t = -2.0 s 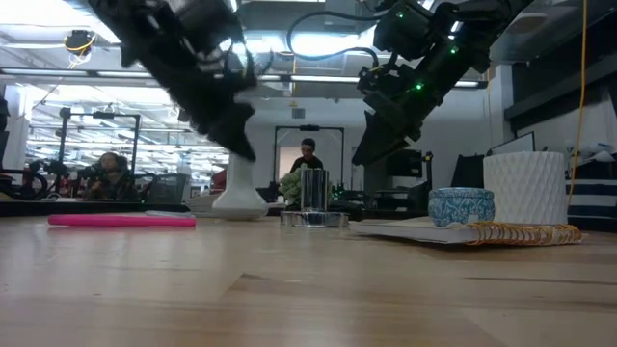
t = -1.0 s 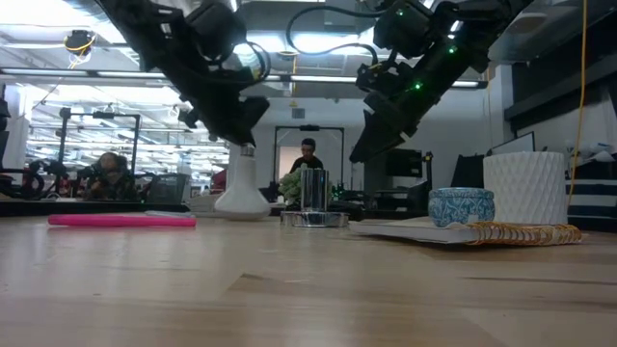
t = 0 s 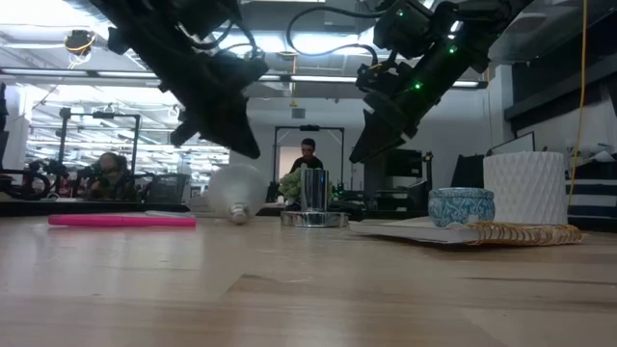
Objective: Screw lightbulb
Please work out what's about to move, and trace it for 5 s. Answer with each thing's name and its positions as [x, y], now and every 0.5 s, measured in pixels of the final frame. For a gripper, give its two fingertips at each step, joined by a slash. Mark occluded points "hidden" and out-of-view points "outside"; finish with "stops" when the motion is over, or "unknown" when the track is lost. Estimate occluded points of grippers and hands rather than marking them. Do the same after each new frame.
white light bulb: [238, 193] [203, 192] [199, 192] [199, 192] [199, 191] [202, 190] [209, 188] [218, 179] [240, 137] [262, 95] [263, 47]
robot's left gripper: [254, 156]/[254, 155] [202, 187]/[204, 187] [205, 225]/[237, 211] [212, 222]/[243, 206] [205, 212]/[232, 197] [198, 208]/[225, 196] [199, 209]/[222, 201] [217, 204]/[236, 197] [249, 186]/[266, 176] [267, 120]/[281, 109] [262, 63]/[273, 49]
robot's right gripper: [353, 160]/[362, 160] [352, 160]/[360, 161] [352, 160]/[360, 161] [353, 160]/[360, 161] [353, 160]/[360, 161] [353, 161]/[360, 161] [353, 161]/[360, 161] [354, 161]/[360, 160] [357, 161]/[364, 156] [340, 132]/[349, 129] [340, 91]/[350, 85]

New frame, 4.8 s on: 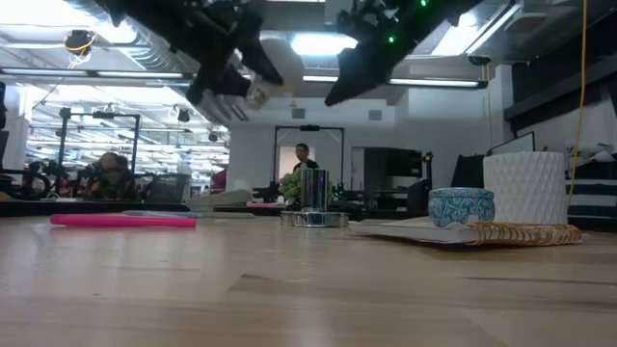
white light bulb: [275, 69] [245, 13] [207, 40] [214, 76] [241, 90] [264, 83] [280, 84] [309, 97] [312, 105] stops
robot's left gripper: [267, 92]/[279, 79] [237, 39]/[246, 25] [201, 69]/[211, 59] [216, 102]/[225, 88] [244, 116]/[253, 105] [269, 109]/[278, 96] [280, 110]/[289, 100] [314, 119]/[324, 111] [314, 131]/[324, 124] stops
robot's right gripper: [329, 102]/[339, 99] [361, 91]/[369, 79] [424, 133]/[427, 121] [389, 168]/[398, 172] [356, 124]/[360, 134] [355, 117]/[361, 138] [347, 90]/[356, 102] [347, 86]/[356, 99] [346, 84]/[354, 97] [348, 78]/[357, 90] [359, 92]/[371, 99]

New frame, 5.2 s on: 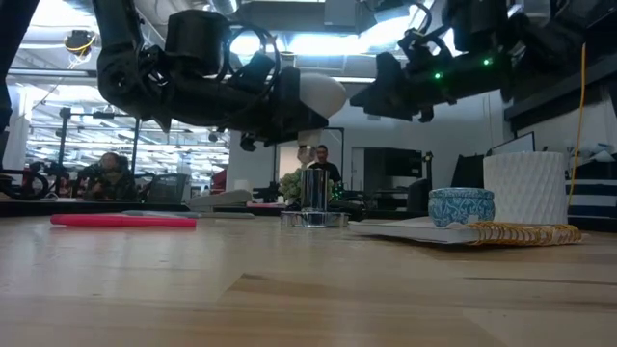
white light bulb: [314, 108] [314, 109] [313, 111] [312, 109] [313, 112] [314, 119] stops
robot's left gripper: [315, 131]/[325, 124] [313, 135]/[323, 128] [313, 133]/[324, 126] [314, 130]/[324, 123] [319, 134]/[330, 128] [319, 142]/[330, 136] [318, 142]/[329, 137] [318, 142]/[329, 137] [319, 130]/[330, 124] [315, 141]/[326, 136] [313, 142]/[324, 138]
robot's right gripper: [352, 102]/[365, 109] [345, 95]/[357, 105] [351, 99]/[365, 107] [345, 94]/[356, 104] [344, 91]/[354, 102] [344, 98]/[354, 108] [344, 101]/[355, 111] stops

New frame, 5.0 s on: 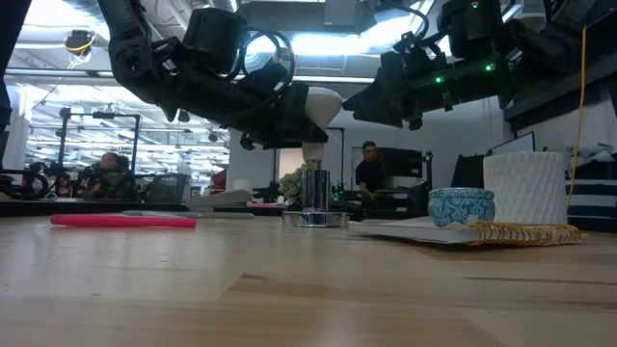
robot's left gripper: [313, 142]/[324, 138] [315, 139]/[326, 134] [316, 140]/[326, 135] [318, 145]/[329, 141] [316, 152]/[327, 148] [315, 154]/[326, 150] stops
robot's right gripper: [344, 105]/[354, 115] [344, 105]/[354, 114] [344, 105]/[354, 115] [344, 109]/[354, 118] [345, 110]/[354, 119] [342, 85]/[351, 97] [320, 67]/[329, 80] [321, 96]/[326, 101] [323, 103]/[327, 106] stops

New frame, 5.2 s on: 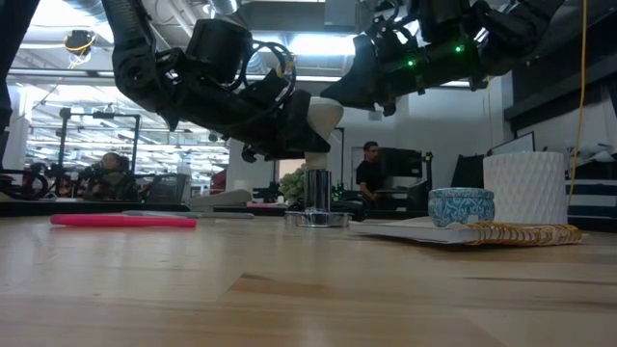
robot's left gripper: [313, 158]/[324, 153] [304, 171]/[322, 165] [297, 162]/[311, 157] [293, 139]/[301, 135] [295, 136]/[296, 135] [302, 117]/[302, 117] [291, 106]/[291, 106] [292, 105]/[292, 105] [289, 111]/[289, 111] [286, 113]/[287, 113] [290, 96]/[290, 96]

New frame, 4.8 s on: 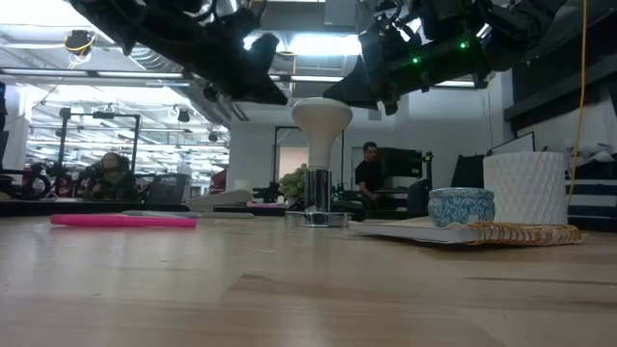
robot's left gripper: [285, 100]/[285, 100] [307, 94]/[307, 94] [305, 106]/[305, 106] [293, 107]/[293, 107] [285, 99]/[285, 99] [303, 84]/[303, 84] [316, 84]/[316, 84] [314, 100]/[315, 100] [300, 107]/[301, 107] [293, 111]/[293, 111] [291, 89]/[291, 89]

